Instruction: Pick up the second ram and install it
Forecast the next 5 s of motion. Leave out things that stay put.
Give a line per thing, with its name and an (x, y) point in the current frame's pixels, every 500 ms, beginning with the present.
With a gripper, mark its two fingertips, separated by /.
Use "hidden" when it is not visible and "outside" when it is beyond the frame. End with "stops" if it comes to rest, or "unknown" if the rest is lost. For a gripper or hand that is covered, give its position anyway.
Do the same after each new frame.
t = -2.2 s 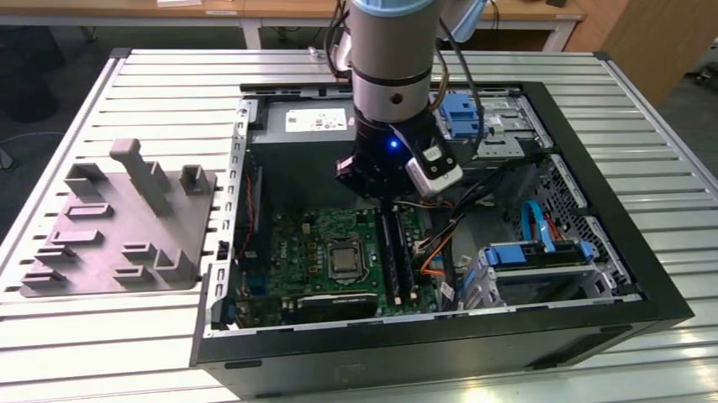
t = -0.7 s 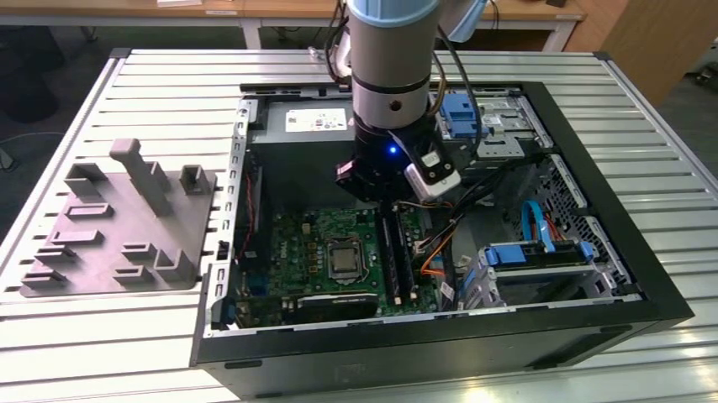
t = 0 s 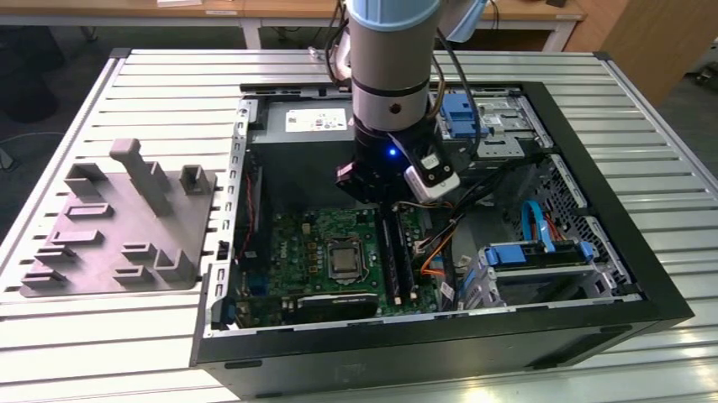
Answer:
gripper: (389, 220)/(389, 220) (389, 221)/(389, 221) (389, 221)/(389, 221) (389, 222)/(389, 222) (389, 222)/(389, 222) (390, 218)/(390, 218) (390, 219)/(390, 219) (391, 226)/(391, 226) (393, 234)/(393, 234) (394, 242)/(394, 242) (396, 250)/(395, 250)

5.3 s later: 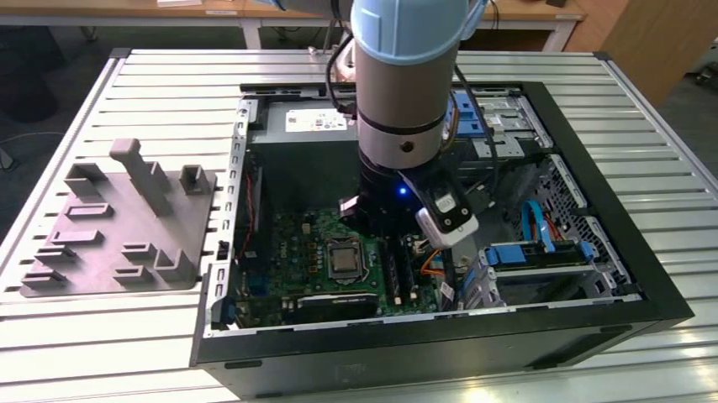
gripper: (396, 254)/(396, 254) (397, 258)/(397, 258) (399, 264)/(399, 264) (401, 266)/(401, 266) stops

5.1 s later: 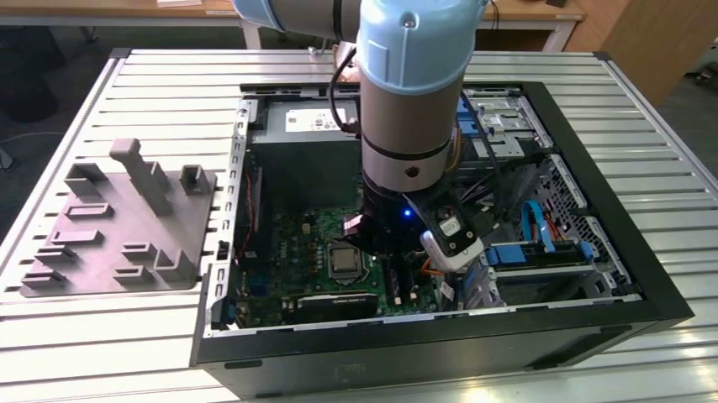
gripper: (400, 271)/(399, 271) (400, 271)/(399, 271) (399, 272)/(399, 272) (399, 272)/(399, 272) (400, 268)/(400, 268) (402, 261)/(402, 261) (403, 254)/(403, 254) (403, 249)/(402, 249) (401, 241)/(401, 241) (401, 236)/(401, 236) (402, 235)/(402, 235)

